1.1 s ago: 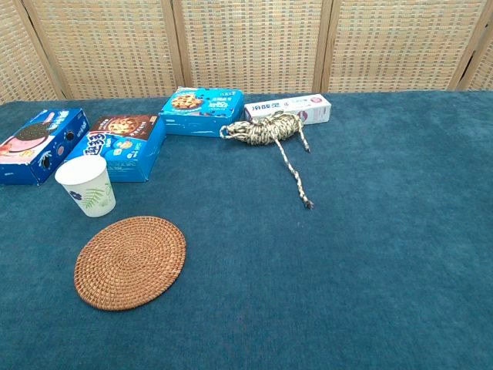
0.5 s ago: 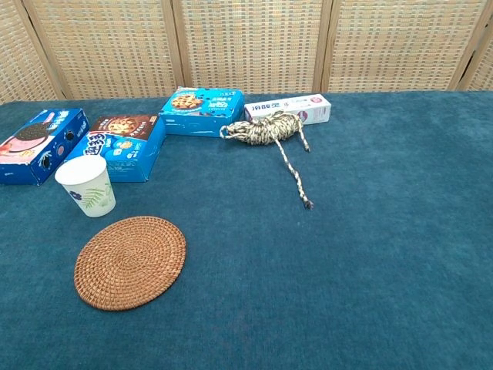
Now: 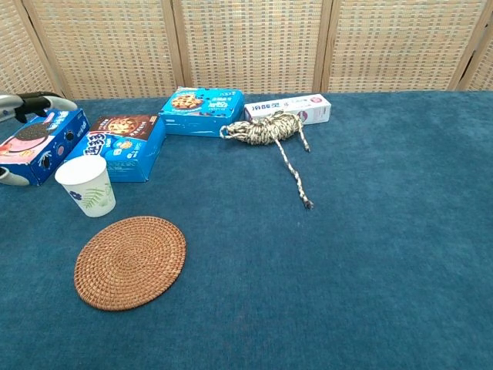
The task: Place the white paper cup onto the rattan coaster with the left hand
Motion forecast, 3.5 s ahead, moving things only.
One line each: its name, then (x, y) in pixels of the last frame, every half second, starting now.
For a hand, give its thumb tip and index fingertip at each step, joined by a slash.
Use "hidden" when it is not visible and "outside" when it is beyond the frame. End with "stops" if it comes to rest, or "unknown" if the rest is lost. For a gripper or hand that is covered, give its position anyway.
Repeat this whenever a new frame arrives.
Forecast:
white paper cup: (87, 187) (87, 187) (74, 173) (69, 179) (99, 223) (113, 234) (116, 235) (116, 235)
left robot hand: (28, 183)/(75, 107) (71, 200)/(116, 146) (68, 188)/(98, 151) (52, 199)/(98, 151) (82, 242)/(131, 197) (93, 252)/(151, 197) (84, 241)/(158, 162) outside

